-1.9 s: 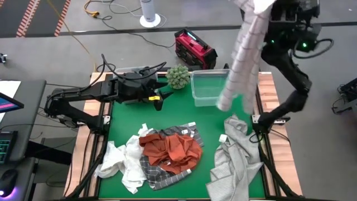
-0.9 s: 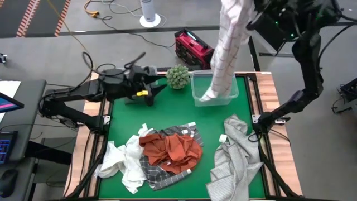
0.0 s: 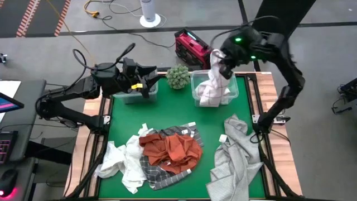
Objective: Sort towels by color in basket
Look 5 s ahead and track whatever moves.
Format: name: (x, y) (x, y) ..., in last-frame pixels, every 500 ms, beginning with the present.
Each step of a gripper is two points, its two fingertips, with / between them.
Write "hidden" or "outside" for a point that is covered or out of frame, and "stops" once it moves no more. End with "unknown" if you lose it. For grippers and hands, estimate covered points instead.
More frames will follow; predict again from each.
white checked towel: (214, 84) (214, 89) (214, 94) stops
robot's left gripper: (157, 67)/(161, 74) (151, 68)/(155, 75) (151, 74)/(154, 81) (152, 76)/(155, 83) (153, 79)/(156, 87) (152, 82)/(155, 91) (154, 89)/(155, 99) (154, 90)/(154, 99) (153, 79)/(157, 87) (153, 78)/(157, 86) (154, 81)/(157, 89)
robot's right gripper: (219, 63)/(219, 62) (219, 71)/(219, 71) (213, 92)/(213, 92) (208, 90)/(211, 89) (203, 84)/(210, 82) (206, 101)/(208, 92) (208, 100)/(209, 99) (206, 89)/(206, 89) (207, 84)/(207, 84) (206, 90)/(207, 88) (209, 84)/(215, 79)

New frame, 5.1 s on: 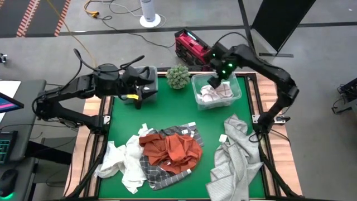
light grey towel: (233, 179) (233, 179) (233, 179) (233, 179) (231, 178) (215, 156) (197, 106) (227, 68) (215, 86) (212, 90) (212, 90)
robot's left gripper: (154, 82)/(157, 90) (151, 87)/(154, 96) (152, 92)/(153, 101) (152, 92)/(153, 101) (151, 92)/(152, 102) (149, 91)/(150, 100) (145, 87)/(146, 97) (144, 84)/(145, 94) stops
robot's right gripper: (211, 88)/(217, 82) (221, 129)/(227, 120) (239, 156)/(245, 147) (241, 165)/(248, 157) (239, 166)/(240, 165) (203, 152)/(203, 152) (215, 78)/(215, 78) (226, 55)/(227, 55) (213, 84)/(213, 83) (212, 95)/(214, 94) (211, 93)/(218, 89)

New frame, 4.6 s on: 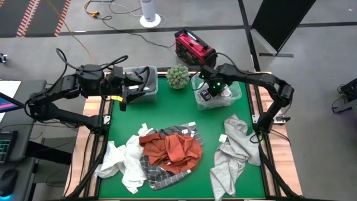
light grey towel: (242, 140) (242, 140) (242, 140) (242, 140) (241, 141) (233, 139) (203, 124) (208, 113) (213, 102) (217, 93) (217, 93)
robot's left gripper: (143, 83)/(145, 92) (143, 84)/(145, 93) (143, 85)/(145, 94) (143, 85)/(144, 95) (142, 85)/(144, 94) (142, 85)/(144, 94) (142, 85)/(144, 94) (139, 85)/(141, 94) (137, 82)/(140, 91) stops
robot's right gripper: (212, 95)/(214, 94) (213, 90)/(220, 86) (223, 119)/(229, 111) (230, 131)/(236, 123) (233, 135)/(235, 131) (220, 135)/(221, 135) (193, 107)/(193, 107) (210, 62)/(211, 62) (224, 76)/(224, 76) (197, 89)/(197, 89) (211, 95)/(214, 94)

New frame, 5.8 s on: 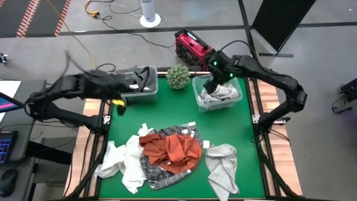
orange towel: (181, 153) (181, 153) (181, 153) (177, 148) (161, 119) (145, 90) (130, 63) (118, 40) (126, 53) (135, 66) (143, 79)
robot's left gripper: (139, 93)/(142, 102) (155, 131)/(155, 140) (174, 142)/(173, 151) (175, 147)/(175, 147) (170, 118)/(170, 118) (125, 59)/(125, 59) (109, 19)/(109, 19) outside (107, 5)/(107, 5) (139, 55)/(139, 55) (139, 82)/(139, 82)
robot's right gripper: (205, 88)/(211, 83) (201, 101)/(208, 96) (211, 97)/(219, 93) (210, 97)/(218, 93) (212, 92)/(220, 88) (205, 96)/(213, 91) (200, 101)/(208, 96) (200, 101)/(208, 96) (201, 93)/(210, 88) (200, 89)/(208, 84) (199, 90)/(207, 85)

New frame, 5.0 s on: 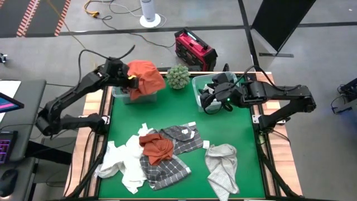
orange towel: (143, 79) (141, 81) (140, 81) (140, 82) (138, 86) (140, 84) (139, 83) (139, 83) stops
robot's left gripper: (139, 82)/(139, 82) (138, 93)/(138, 93) (137, 88)/(143, 91) (139, 70)/(145, 74) (142, 92)/(146, 95) (134, 79)/(138, 83) (133, 67)/(137, 71) (137, 67)/(140, 71) (142, 72)/(142, 72) (135, 76)/(135, 76) (136, 91)/(136, 91)
robot's right gripper: (199, 90)/(207, 85) (198, 91)/(207, 86) (198, 91)/(207, 85) (198, 92)/(207, 86) (198, 94)/(206, 88) (198, 94)/(206, 88) (197, 95)/(205, 89) (196, 95)/(204, 89) stops

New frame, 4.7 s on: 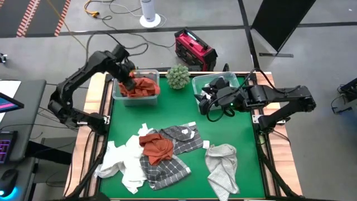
robot's left gripper: (133, 85)/(133, 85) (135, 90)/(135, 90) (135, 81)/(139, 84) (122, 66)/(127, 70) (127, 81)/(132, 83) (136, 93)/(141, 96) (136, 84)/(140, 87) (148, 75)/(150, 80) (145, 92)/(147, 96) (137, 80)/(141, 83) (145, 79)/(150, 80)

